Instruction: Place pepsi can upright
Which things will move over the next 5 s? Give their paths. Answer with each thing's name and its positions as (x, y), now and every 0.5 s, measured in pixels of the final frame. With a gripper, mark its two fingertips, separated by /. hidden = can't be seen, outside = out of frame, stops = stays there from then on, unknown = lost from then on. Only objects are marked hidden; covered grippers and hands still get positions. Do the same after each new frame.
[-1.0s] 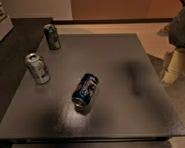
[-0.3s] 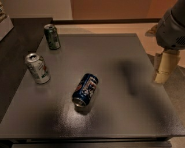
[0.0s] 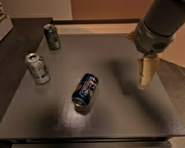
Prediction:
blue Pepsi can: (85, 90) (85, 90) (85, 90) (85, 90) (85, 90) (85, 90) (85, 89) (85, 86) (85, 77) (86, 70) (87, 68)
robot gripper: (125, 38)/(143, 87) (100, 45)/(126, 89) (79, 54)/(113, 93) (66, 69)/(110, 102) (58, 83)/(108, 108) (61, 90)/(104, 107) (66, 92)/(97, 103) (71, 89)/(91, 97) (72, 79)/(88, 88) (74, 66)/(86, 81) (76, 62)/(83, 77)

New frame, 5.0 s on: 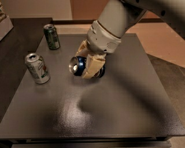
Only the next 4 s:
blue Pepsi can: (87, 68) (89, 71) (89, 73) (89, 75) (90, 77) (90, 79) (91, 81) (93, 83) (96, 85)
robot gripper: (76, 62)/(83, 77) (78, 63)/(82, 78) (81, 63)/(82, 78) (83, 64)/(83, 79) (85, 66)/(84, 81) (87, 67)/(85, 83) (88, 70)/(86, 86) (90, 69)/(91, 92) (92, 61)/(101, 105)

